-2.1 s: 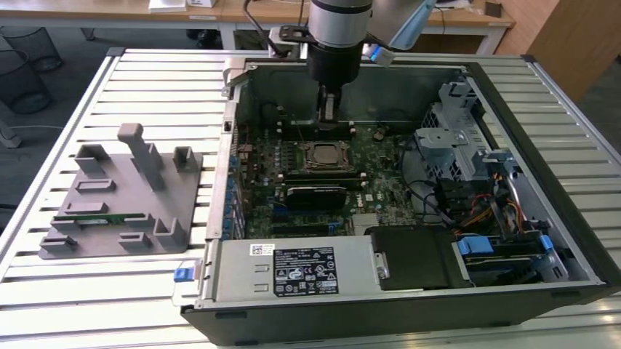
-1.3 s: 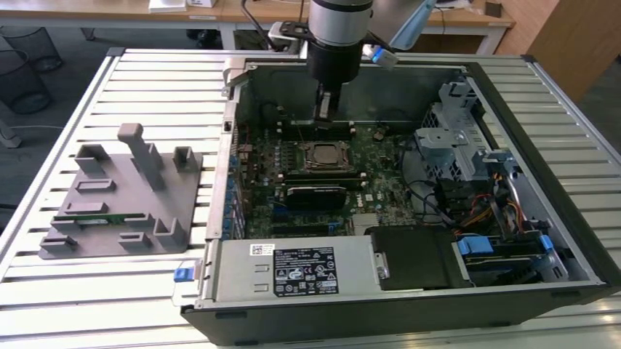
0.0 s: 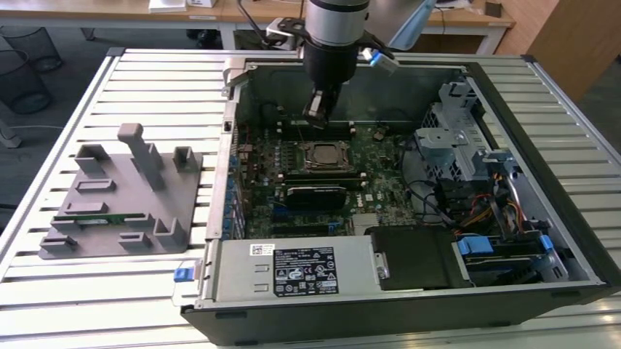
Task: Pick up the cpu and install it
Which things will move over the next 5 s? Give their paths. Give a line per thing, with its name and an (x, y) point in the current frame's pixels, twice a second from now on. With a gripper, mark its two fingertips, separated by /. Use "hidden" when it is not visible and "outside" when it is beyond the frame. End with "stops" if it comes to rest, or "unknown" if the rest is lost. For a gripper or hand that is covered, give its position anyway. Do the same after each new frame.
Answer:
gripper: (319, 139)/(319, 140) (312, 139)/(312, 140) (310, 140)/(310, 140) (310, 140)/(310, 140) (309, 140)/(309, 140) (308, 140)/(308, 140) (307, 140)/(307, 140) (307, 140)/(307, 140) (305, 140)/(304, 140) (298, 139)/(298, 139) (293, 137)/(293, 137)

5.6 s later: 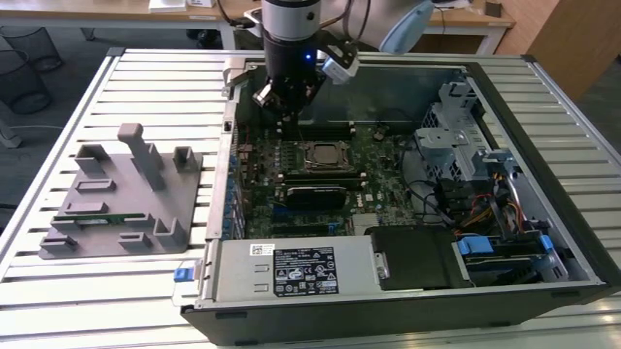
thin metal CPU socket lever: (300, 135) (300, 135) (300, 135) (300, 135) (301, 134) (302, 133) (304, 133) (308, 133) (312, 134) (316, 134) (320, 135)
gripper: (290, 132)/(290, 132) (290, 131)/(290, 131) (290, 132)/(290, 132) (290, 132)/(290, 132) (291, 130)/(290, 130) (291, 127)/(291, 127) (296, 127)/(296, 127) (301, 127)/(301, 127) (308, 127)/(308, 127) stops

